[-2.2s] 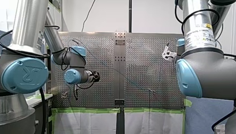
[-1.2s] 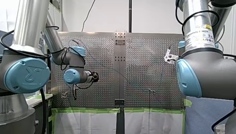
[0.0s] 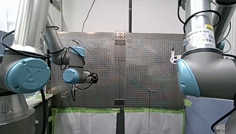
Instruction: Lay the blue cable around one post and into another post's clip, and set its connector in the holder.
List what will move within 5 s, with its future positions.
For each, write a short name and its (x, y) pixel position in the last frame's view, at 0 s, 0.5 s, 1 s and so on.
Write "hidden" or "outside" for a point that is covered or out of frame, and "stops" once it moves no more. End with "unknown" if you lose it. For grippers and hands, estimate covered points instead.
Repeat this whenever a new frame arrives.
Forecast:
robot's right gripper: (182, 58) (178, 57) (177, 57) (178, 58) (178, 57) (178, 56) (179, 56) (178, 56) stops

